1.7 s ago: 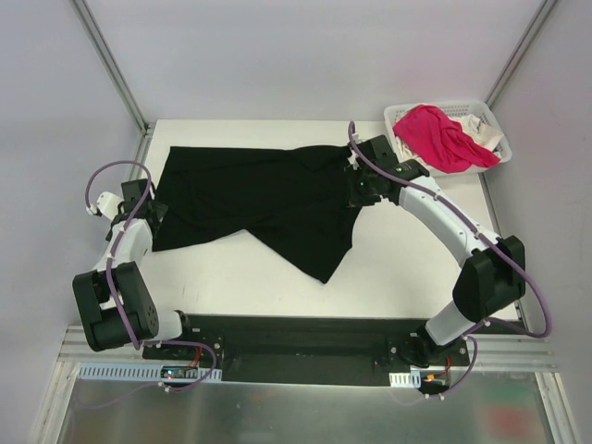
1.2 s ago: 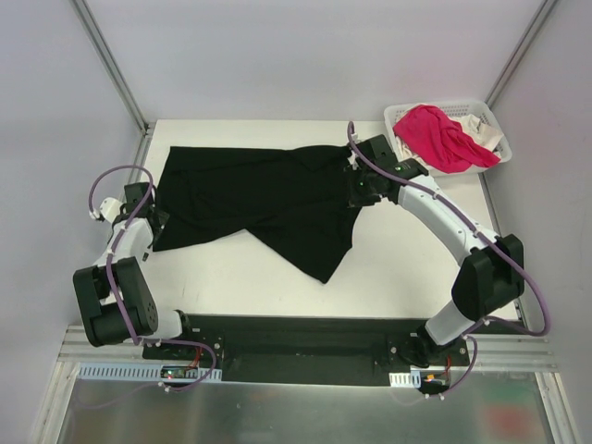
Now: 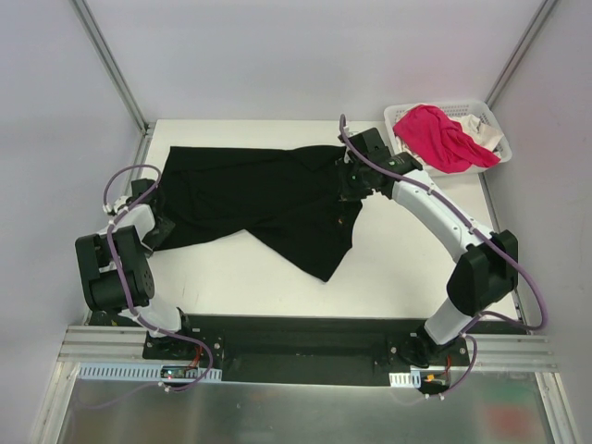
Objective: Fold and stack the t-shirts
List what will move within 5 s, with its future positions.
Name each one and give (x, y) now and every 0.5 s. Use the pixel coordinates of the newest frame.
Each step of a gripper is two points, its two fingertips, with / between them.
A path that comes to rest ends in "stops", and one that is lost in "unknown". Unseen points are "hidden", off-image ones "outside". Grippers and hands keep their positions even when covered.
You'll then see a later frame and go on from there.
black t-shirt: (264, 201) (264, 201) (264, 201) (264, 200) (266, 198) (271, 196) (274, 193) (275, 190) (274, 191) (270, 196) (266, 196)
robot's left gripper: (149, 254)/(163, 239) (152, 251)/(161, 242) (156, 247)/(157, 246) (157, 234)/(157, 234) (144, 219)/(144, 219) (131, 202)/(131, 202) (125, 193)/(125, 193) (122, 192)/(122, 192) (120, 194)/(120, 194) (118, 194)/(118, 194) (121, 189)/(121, 189)
robot's right gripper: (339, 197)/(339, 197) (338, 197)/(338, 197) (338, 197)/(338, 197) (338, 197)/(338, 197) (347, 201)/(347, 201) (357, 199)/(357, 199) (362, 187)/(362, 187) (362, 169)/(362, 169) (360, 179)/(360, 179) (346, 184)/(346, 184) (338, 172)/(338, 172)

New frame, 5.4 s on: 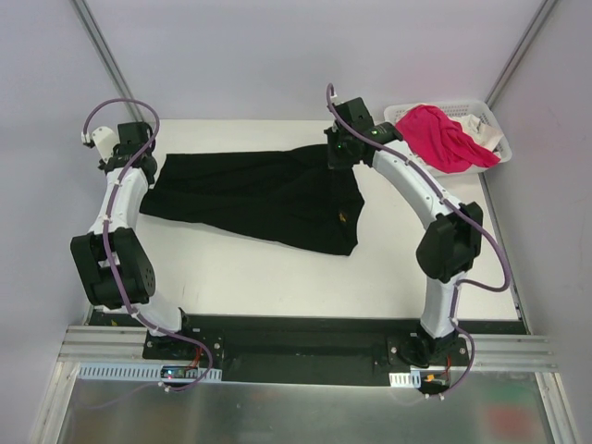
robot's left gripper: (121, 185)/(121, 185) (122, 183)/(122, 183) (121, 174)/(121, 174) (132, 185)/(132, 185) (132, 180)/(137, 177) (130, 174)/(148, 166) (128, 167)/(146, 160) (162, 161)/(184, 157) (197, 162)/(217, 164) (207, 165)/(227, 171) (197, 160)/(219, 164)
robot's right gripper: (330, 165)/(330, 165) (332, 179)/(332, 179) (324, 175)/(324, 175) (318, 168)/(318, 168) (315, 175)/(315, 175) (313, 181)/(313, 181) (304, 181)/(324, 181) (307, 156)/(327, 155) (297, 233)/(314, 230) (295, 229)/(310, 228) (285, 229)/(299, 228)

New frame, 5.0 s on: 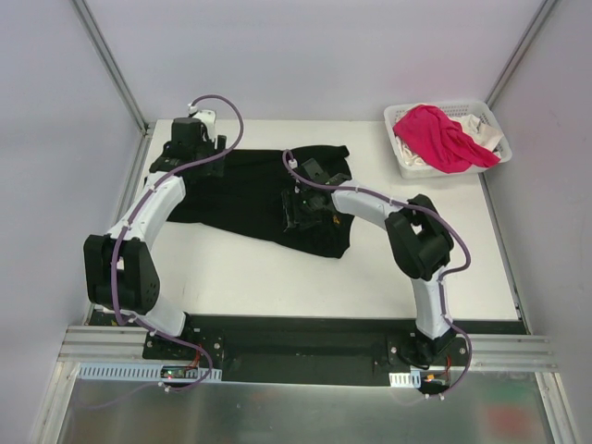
black t-shirt: (257, 195) (258, 196) (262, 199) (265, 201) (265, 201) (265, 201) (265, 201) (265, 201) (270, 202) (287, 206) (303, 210)
robot's left gripper: (196, 160)/(218, 164) (187, 154)/(211, 156) (183, 150)/(207, 151) (184, 150)/(208, 151) (188, 151)/(212, 153) (188, 152)/(212, 153) (188, 151)/(212, 153) (183, 143)/(207, 145) stops
robot's right gripper: (284, 229)/(299, 228) (284, 228)/(300, 230) (306, 232)/(321, 237) (338, 234)/(355, 241) (331, 236)/(347, 241) (336, 242)/(350, 247) (343, 243)/(345, 243) (344, 246)/(344, 246) (355, 243)/(355, 243) (379, 243)/(379, 243) (402, 244)/(402, 244)

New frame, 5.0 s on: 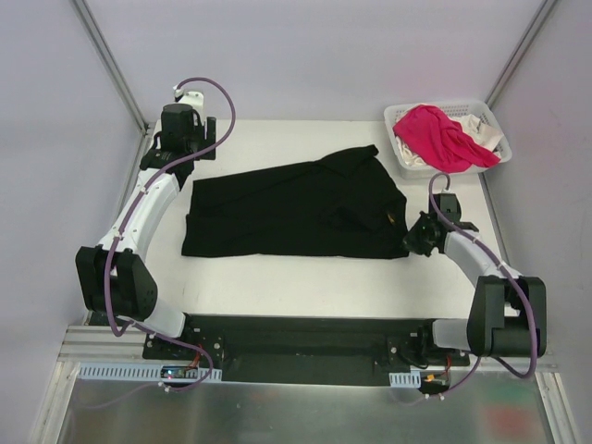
robot's left gripper: (182, 143)/(207, 145) (184, 146)/(208, 148) (195, 150)/(219, 153) (227, 173)/(249, 179) (224, 166)/(247, 173) (224, 166)/(246, 172) (224, 166)/(246, 172) (224, 164)/(246, 171) (224, 164)/(246, 171) (224, 163)/(246, 169) (221, 159)/(244, 165)
robot's right gripper: (403, 245)/(403, 245) (405, 250)/(409, 253) (403, 213)/(408, 217) (361, 186)/(365, 189) (352, 185)/(356, 188) (350, 194)/(357, 199) (353, 204)/(354, 204) (340, 185)/(341, 185) (333, 184)/(335, 186) (329, 187)/(336, 192) (352, 179)/(358, 185)

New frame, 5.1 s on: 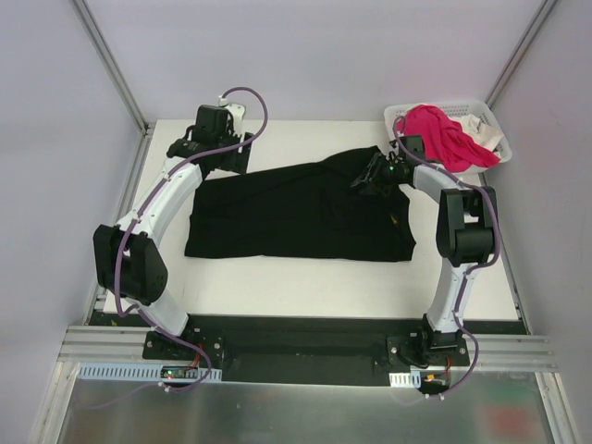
robot's left gripper: (220, 158)/(244, 165) (221, 158)/(244, 165) (221, 158)/(244, 165) (221, 158)/(244, 165) (220, 158)/(244, 165) (219, 158)/(242, 164) (219, 158)/(242, 164) (218, 159)/(241, 166) (215, 163)/(237, 166) (216, 191)/(237, 188) (206, 195)/(226, 188)
robot's right gripper: (353, 185)/(360, 191) (359, 191)/(366, 197) (376, 190)/(383, 197) (366, 191)/(373, 197) (356, 189)/(357, 190) (361, 186)/(361, 186) (368, 182)/(369, 183) (366, 164)/(376, 170) (339, 193)/(348, 196) (347, 153)/(356, 157) (345, 179)/(353, 182)

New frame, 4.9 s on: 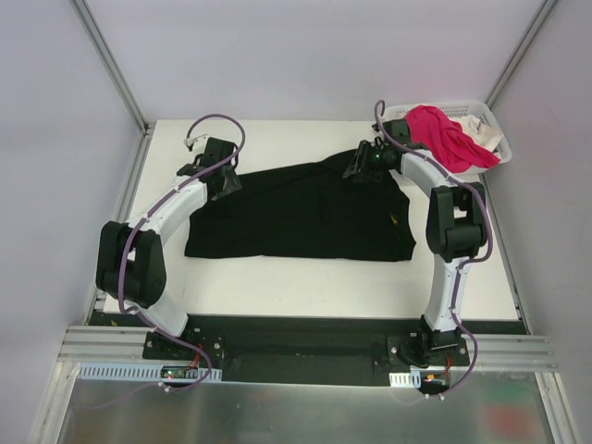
robot's left gripper: (208, 195)/(228, 187) (193, 203)/(211, 194) (199, 203)/(217, 195) (202, 207)/(219, 199) (206, 208)/(219, 201) (206, 199)/(220, 192) (203, 203)/(215, 197) (207, 201)/(209, 200) (209, 201)/(209, 201) (211, 201)/(211, 201) (211, 197)/(211, 197)
robot's right gripper: (345, 176)/(353, 179) (347, 169)/(355, 173) (347, 170)/(355, 174) (348, 169)/(355, 173) (348, 169)/(356, 172) (349, 171)/(356, 175) (352, 172)/(359, 176) (353, 173)/(360, 176) (349, 172)/(356, 176) (347, 163)/(354, 168) (345, 173)/(352, 178)

